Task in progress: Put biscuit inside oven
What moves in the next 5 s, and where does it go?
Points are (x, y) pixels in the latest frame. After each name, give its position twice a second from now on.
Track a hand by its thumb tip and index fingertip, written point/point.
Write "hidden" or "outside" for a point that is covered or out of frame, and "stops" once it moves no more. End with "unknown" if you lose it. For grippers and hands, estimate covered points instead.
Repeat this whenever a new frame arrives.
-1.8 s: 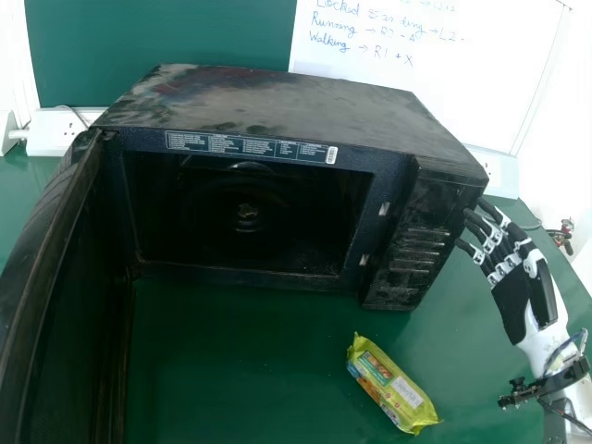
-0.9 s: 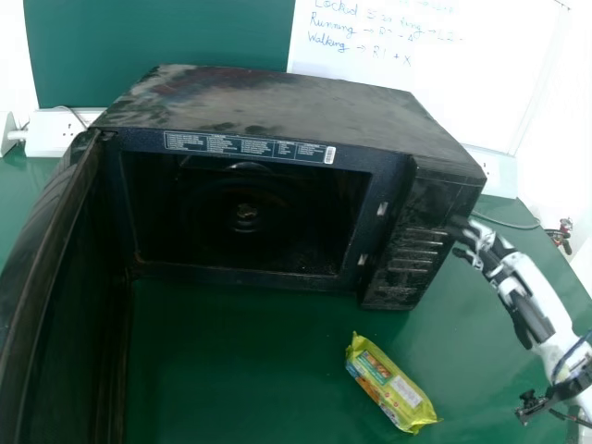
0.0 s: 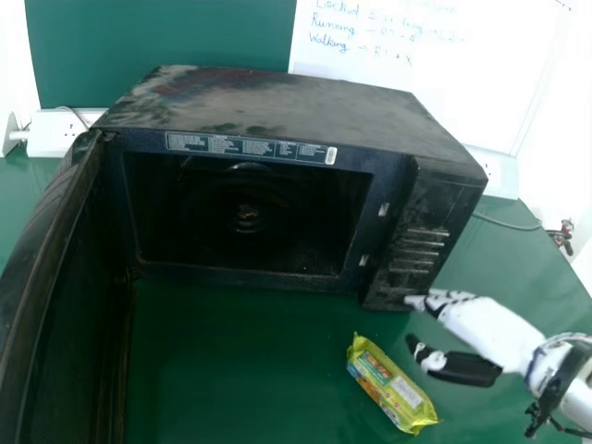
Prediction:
yellow-green biscuit packet: (391, 384) (391, 384) (391, 384) (391, 384) (391, 384) (390, 383) (388, 377) (388, 373) (388, 374) (388, 372) (390, 369)
right robot hand: (409, 337)/(398, 301) (403, 359)/(392, 325) (390, 375)/(387, 338) (378, 386)/(385, 335) (375, 390)/(385, 337) (373, 393)/(384, 348) (373, 389)/(383, 350) (374, 385)/(383, 347) (373, 385)/(382, 347) (369, 388)/(382, 345) (365, 388)/(384, 341)

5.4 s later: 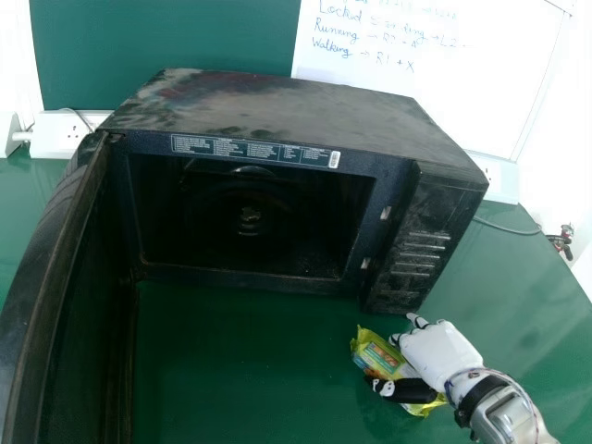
yellow-green biscuit packet: (394, 371) (395, 375) (393, 381) (385, 376) (373, 348) (345, 337) (304, 320) (274, 286) (258, 257) (254, 233) (261, 216)
right robot hand: (365, 377)/(390, 343) (364, 377)/(396, 348) (360, 385)/(393, 355) (354, 375)/(386, 346) (349, 335)/(374, 303) (320, 325)/(344, 289) (276, 309)/(302, 271) (240, 275)/(277, 244) (224, 248)/(262, 218) (220, 221)/(258, 198) (229, 206)/(265, 185)

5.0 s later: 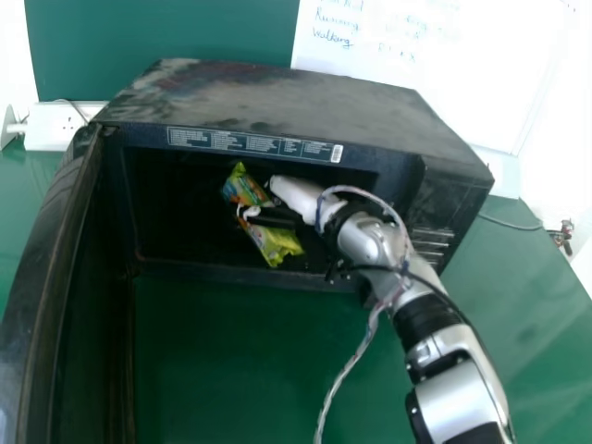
yellow-green biscuit packet: (261, 216) (271, 210) (276, 214) (280, 219) (283, 222) (279, 223) (280, 221) (280, 219) (281, 218) (282, 218) (290, 221)
right robot hand: (229, 206)/(265, 185) (243, 201)/(278, 183) (249, 205)/(283, 188) (254, 209)/(288, 193) (257, 213)/(291, 197) (253, 215)/(287, 199) (251, 214)/(284, 195) (249, 212)/(282, 191) (250, 209)/(281, 186) (254, 203)/(282, 180) (267, 205)/(289, 179)

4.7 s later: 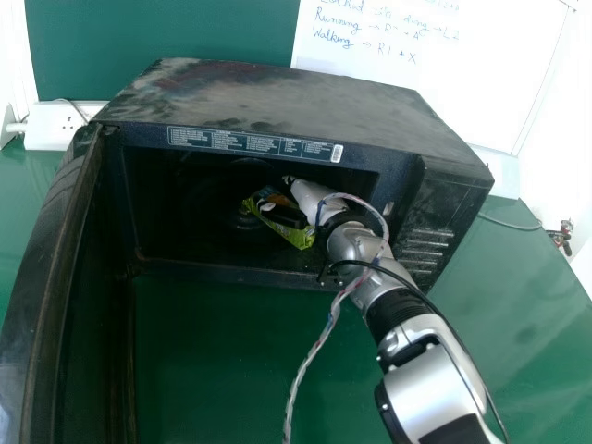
yellow-green biscuit packet: (282, 218) (296, 222) (309, 226) (323, 230) (318, 228) (316, 227) (308, 225) stops
black microwave door: (77, 300) (87, 298) (98, 297) (108, 295) (106, 295) (103, 295) (94, 297) stops
right robot hand: (256, 201)/(282, 178) (274, 208)/(294, 179) (291, 216)/(305, 181) (309, 223)/(316, 183) (305, 229)/(311, 182) (317, 223)/(325, 174) (335, 237)/(339, 186) (371, 244)/(361, 195) (443, 232)/(418, 195) (498, 220)/(464, 193) (532, 214)/(492, 192)
left robot hand: outside outside outside (39, 330)/(61, 327) (39, 329)/(61, 326) (36, 330)/(58, 326) (34, 332)/(55, 327) (34, 330)/(55, 325) (34, 324)/(54, 321) (30, 322)/(52, 320) (31, 330)/(52, 325)

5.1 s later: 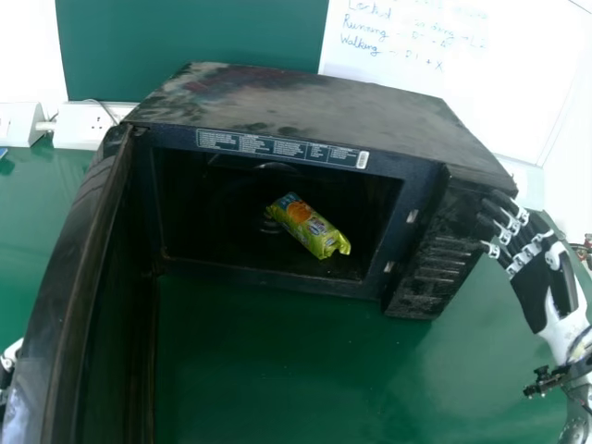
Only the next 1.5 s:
left robot hand: (32, 335)/(54, 328) (33, 353)/(56, 341) (37, 365)/(58, 352) (43, 367)/(66, 355)

